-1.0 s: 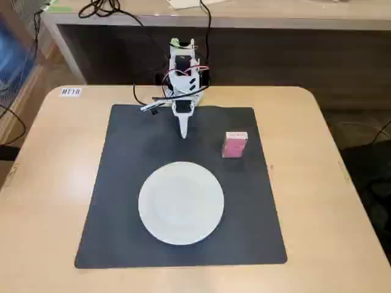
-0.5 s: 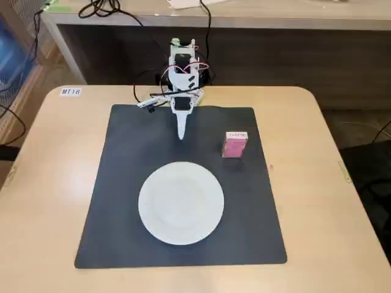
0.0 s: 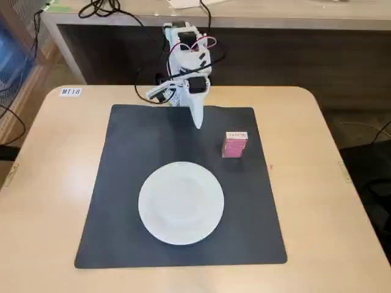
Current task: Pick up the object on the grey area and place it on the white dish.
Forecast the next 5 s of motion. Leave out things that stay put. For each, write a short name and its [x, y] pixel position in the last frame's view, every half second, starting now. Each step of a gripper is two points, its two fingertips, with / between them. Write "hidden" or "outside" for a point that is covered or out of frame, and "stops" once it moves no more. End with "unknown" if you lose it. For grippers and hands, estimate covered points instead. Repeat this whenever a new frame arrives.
small pink box: [235, 144] [235, 144] [235, 144] [235, 144] [235, 144] [235, 144] [235, 144] [233, 144] [231, 147] [207, 162] [191, 173]
white robot gripper: [199, 128]/[198, 125] [218, 112]/[216, 110] [240, 120]/[237, 116] [245, 126]/[238, 116] [244, 134]/[235, 121] [240, 147]/[232, 132] [240, 155]/[231, 139] [237, 151]/[232, 141] [234, 152]/[230, 145] [208, 168]/[207, 159] [191, 179]/[190, 170]

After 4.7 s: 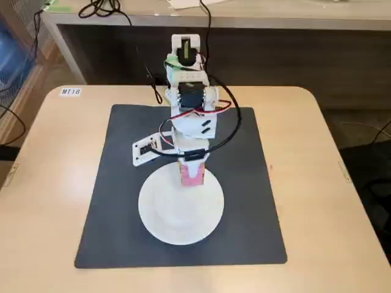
small pink box: [192, 170] [190, 175] [188, 179] [186, 182] stops
white robot gripper: [192, 177]/[192, 168] [191, 181]/[189, 172] [189, 185]/[187, 176] [188, 188]/[186, 179] [189, 192]/[186, 179] [191, 200]/[186, 179] [193, 204]/[185, 179] [192, 202]/[183, 175] [190, 181]/[183, 157] [184, 137]/[183, 119] [181, 116]/[182, 109]

